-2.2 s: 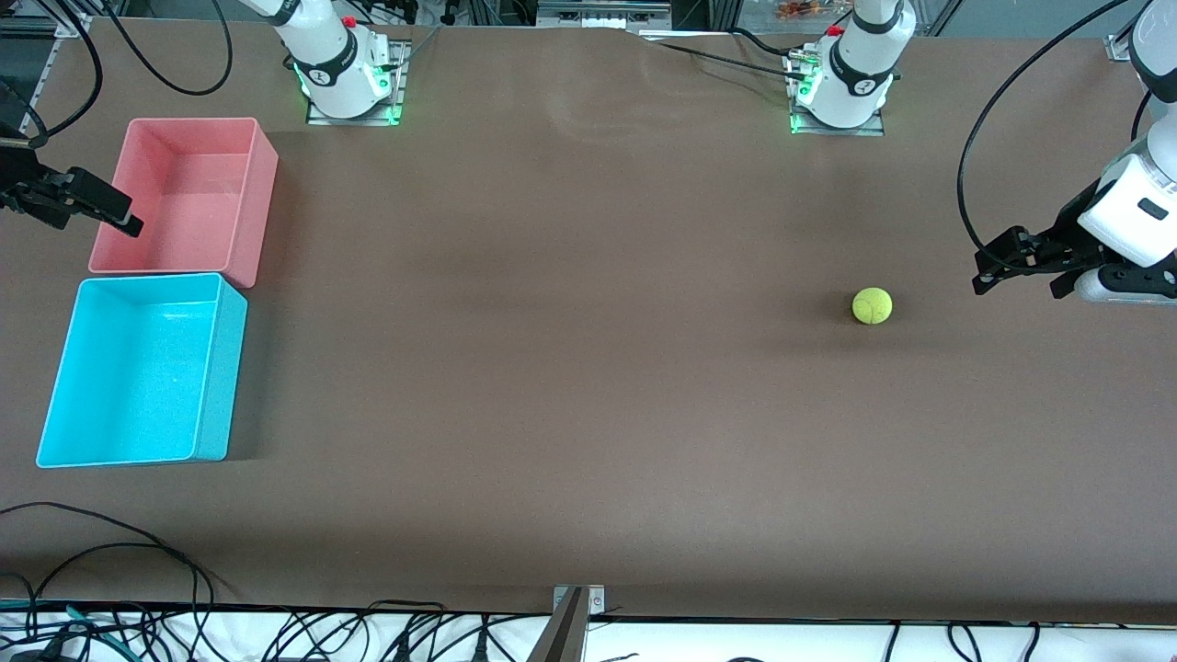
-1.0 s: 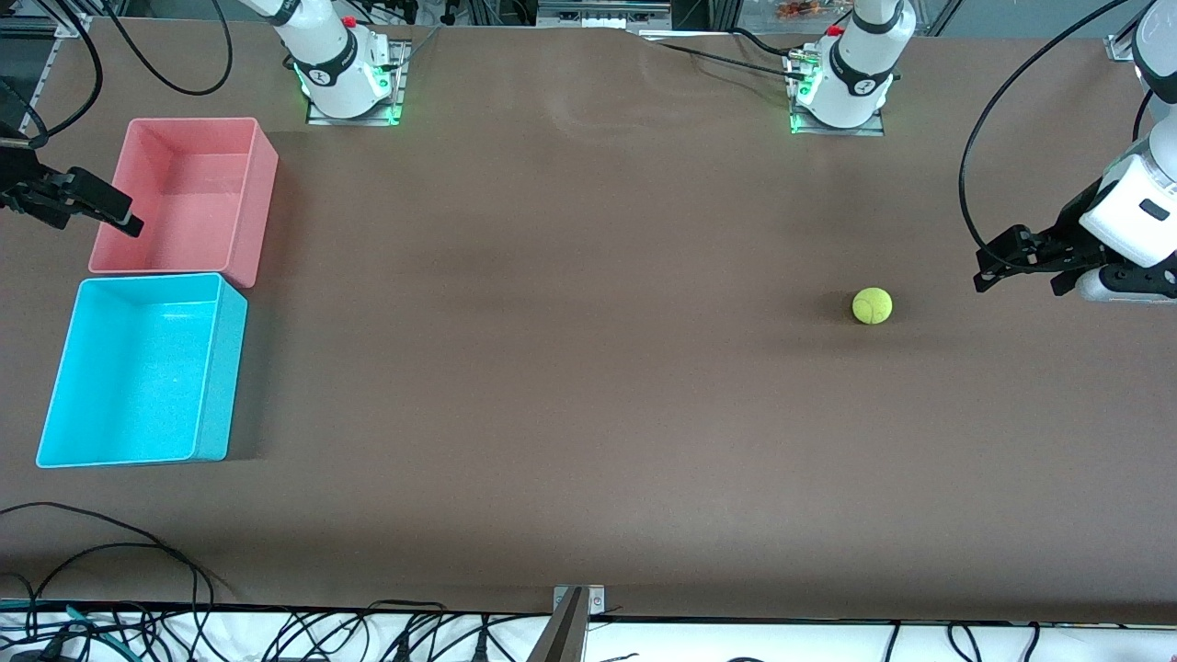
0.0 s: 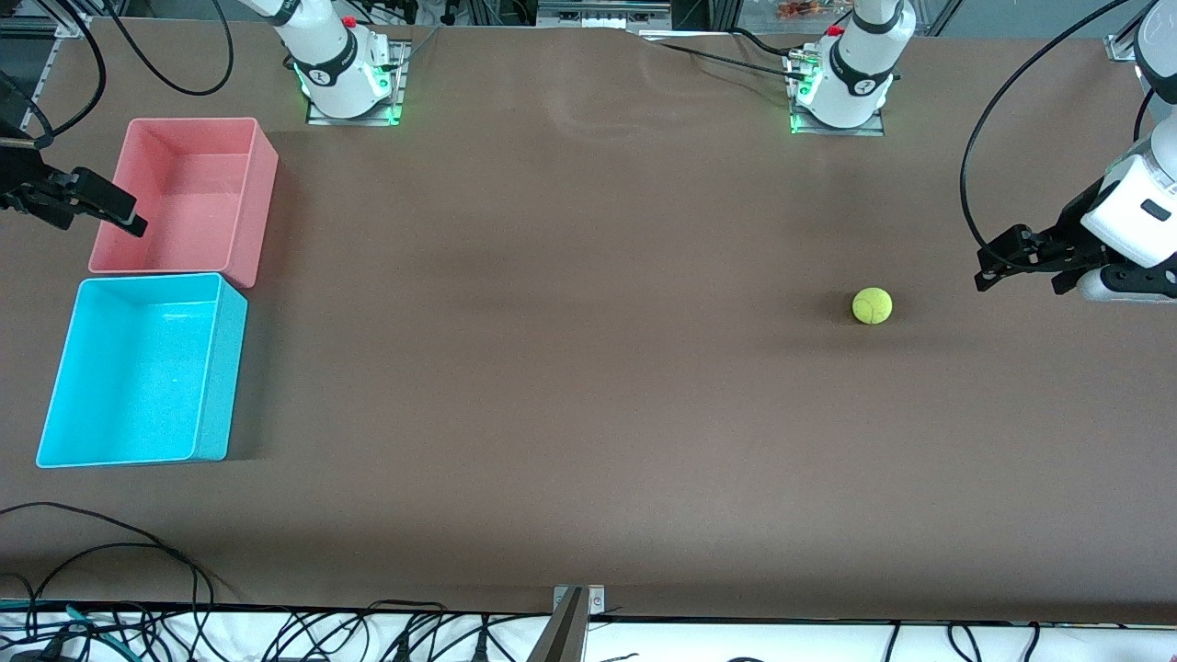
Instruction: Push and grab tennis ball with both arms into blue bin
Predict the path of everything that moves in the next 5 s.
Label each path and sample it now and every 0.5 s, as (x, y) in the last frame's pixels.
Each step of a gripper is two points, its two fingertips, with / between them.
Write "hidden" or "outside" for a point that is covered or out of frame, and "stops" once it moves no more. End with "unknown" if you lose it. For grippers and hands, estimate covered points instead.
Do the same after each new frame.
robot's left gripper: (981, 284)/(1051, 287) (981, 284)/(1051, 286) (980, 283)/(1051, 286) (980, 283)/(1051, 286) (981, 283)/(1051, 286) (981, 283)/(1051, 286) (981, 283)/(1051, 286) (989, 290)/(1056, 288) (1041, 301)/(1076, 288) (1025, 286)/(1026, 285) (1014, 303)/(1014, 302)

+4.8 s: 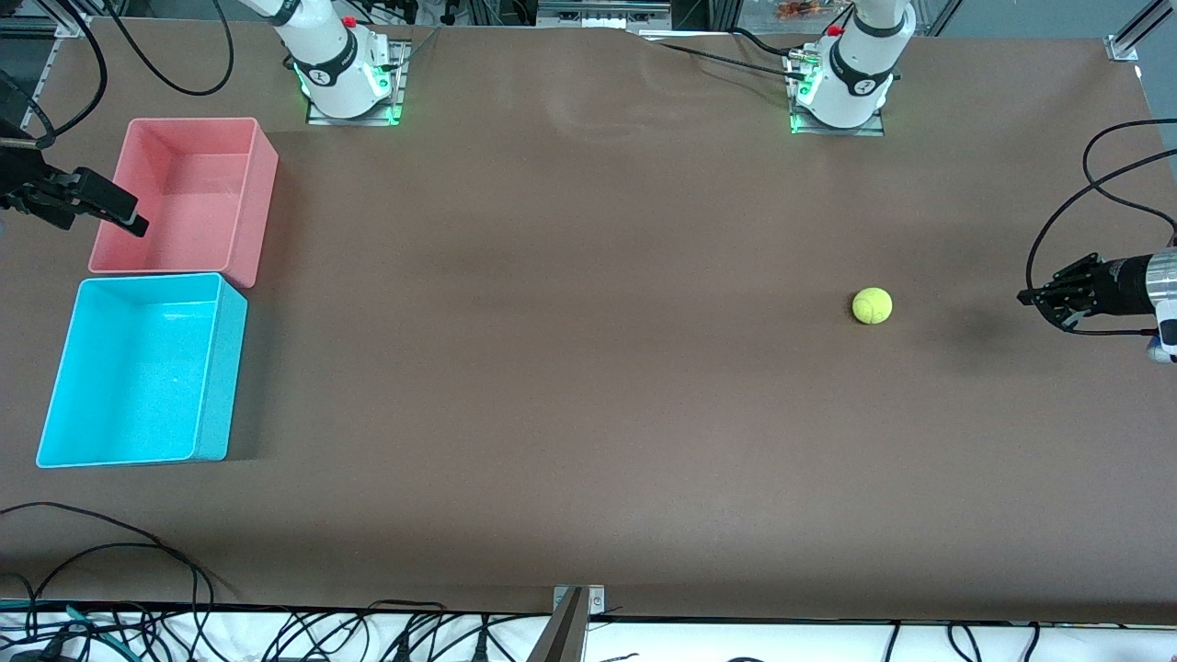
yellow tennis ball: (872, 305) (872, 305) (872, 305) (872, 305) (872, 305) (855, 304) (818, 296) (778, 286) (742, 276) (724, 271) (717, 270)
robot's left gripper: (1020, 297)/(1020, 297) (973, 311)/(973, 311) (941, 312)/(941, 311) (918, 311)/(919, 311) (911, 310)/(911, 309) (883, 310)/(883, 310) (842, 310)/(842, 309) (787, 307)/(787, 307) (830, 307)/(830, 306) (886, 296)/(886, 296) (885, 294)/(885, 294)

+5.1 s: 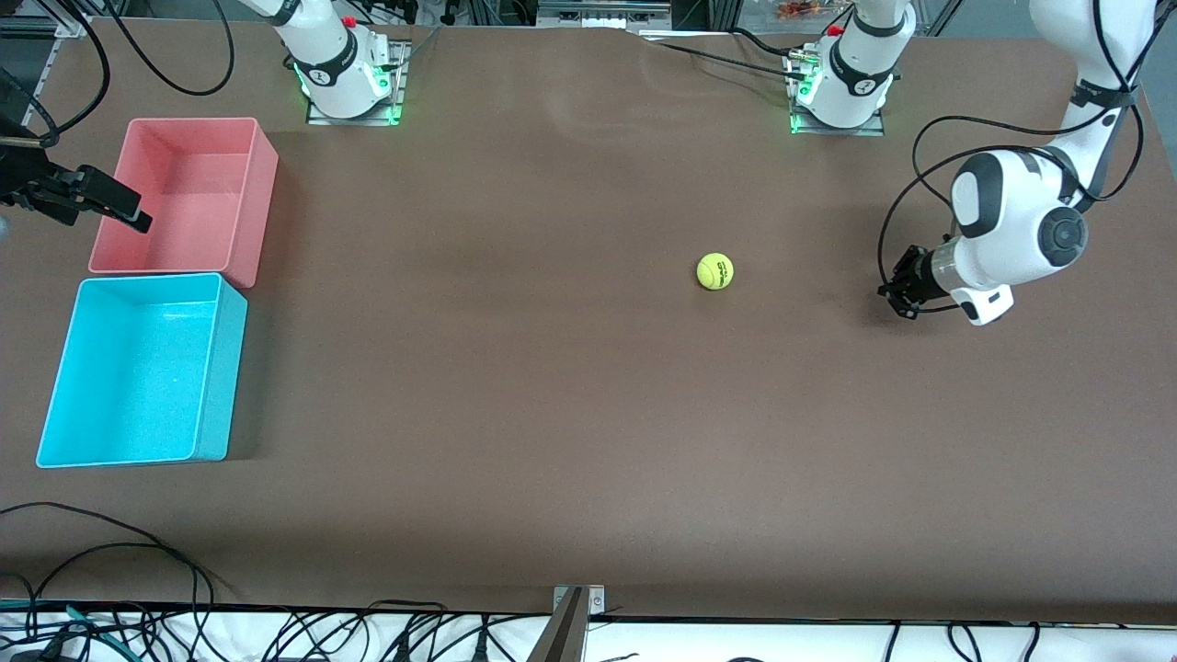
yellow tennis ball: (715, 270) (715, 270) (715, 270) (705, 275) (666, 294) (626, 325) (597, 348) (575, 369) (569, 381) stops
robot's left gripper: (880, 293)/(880, 292) (794, 277)/(794, 277) (758, 269)/(758, 268) (731, 263)/(731, 263) (686, 271)/(686, 271) (708, 272)/(708, 271) (861, 297)/(861, 296) (975, 294)/(975, 294) (1037, 296)/(1038, 296) (1052, 291)/(1061, 291) (982, 264)/(1042, 272)
robot's right gripper: (77, 219)/(144, 226) (79, 217)/(146, 225) (80, 218)/(147, 225) (80, 218)/(147, 226) (81, 219)/(148, 226) (77, 220)/(143, 229) (77, 247)/(142, 257) (155, 300)/(215, 306) (309, 338)/(370, 326) (425, 371)/(483, 348) (530, 384)/(579, 355)

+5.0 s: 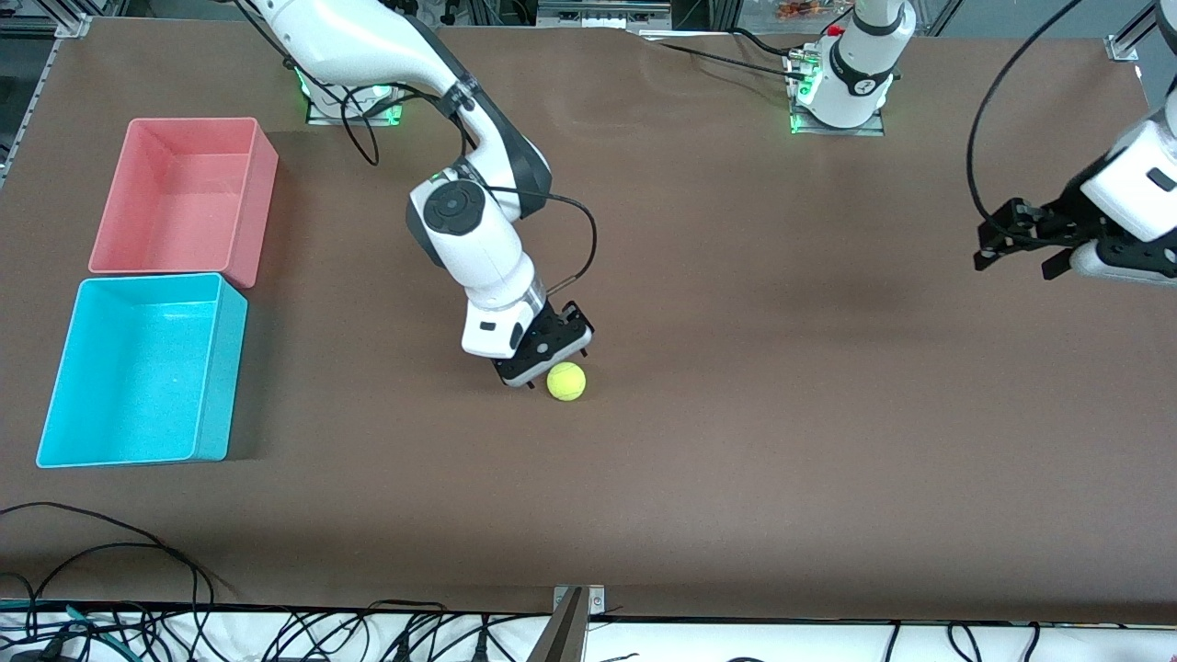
yellow tennis ball: (566, 381) (566, 381) (571, 382) (577, 382) (582, 381) (585, 380) hidden hidden (497, 357) (407, 345) (281, 341)
robot's left gripper: (982, 264)/(1042, 272) (968, 263)/(1042, 271) (965, 261)/(1040, 270) (970, 258)/(1044, 266) (975, 254)/(1048, 261) (979, 254)/(1052, 261) (983, 254)/(1055, 260) (983, 254)/(1056, 260) (987, 254)/(1060, 260) (986, 252)/(1058, 257) (995, 244)/(1067, 248)
robot's right gripper: (530, 384)/(579, 355) (536, 385)/(580, 358) (545, 379)/(586, 352) (555, 380)/(596, 353) (563, 390)/(603, 363) (566, 395)/(603, 369) (570, 393)/(597, 374) (537, 391)/(567, 373) (466, 368)/(501, 351) (384, 342)/(420, 324) (258, 350)/(295, 330)

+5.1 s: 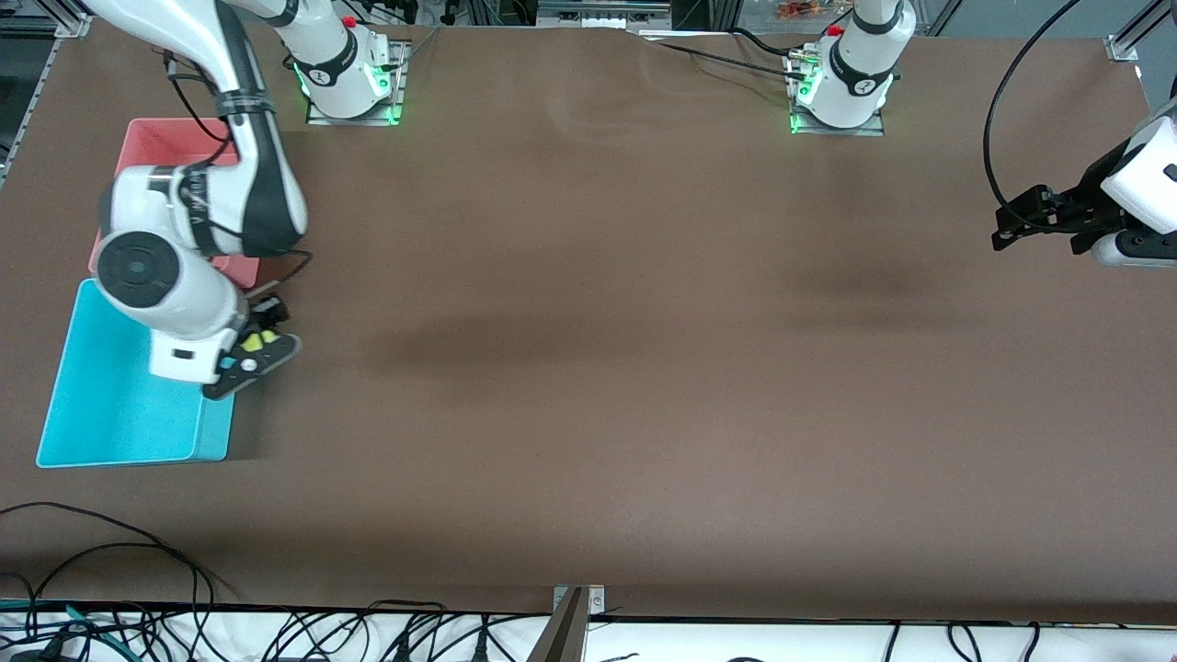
yellow tennis ball: (258, 340) hidden (169, 321) (188, 327) (190, 325) (189, 320) stops
robot's left gripper: (997, 243)/(1070, 247) (1003, 235)/(1075, 238) (1021, 236)/(1095, 237) (1025, 239)/(1100, 240) (1022, 238)/(1095, 239) stops
robot's right gripper: (236, 351)/(273, 330) (132, 337)/(167, 316) (157, 326)/(187, 306) (168, 335)/(203, 314) (153, 344)/(200, 316) (141, 337)/(192, 311) (195, 293)/(255, 280) (126, 196)/(201, 192) (99, 192)/(174, 192) (85, 225)/(154, 227) (75, 225)/(145, 228)

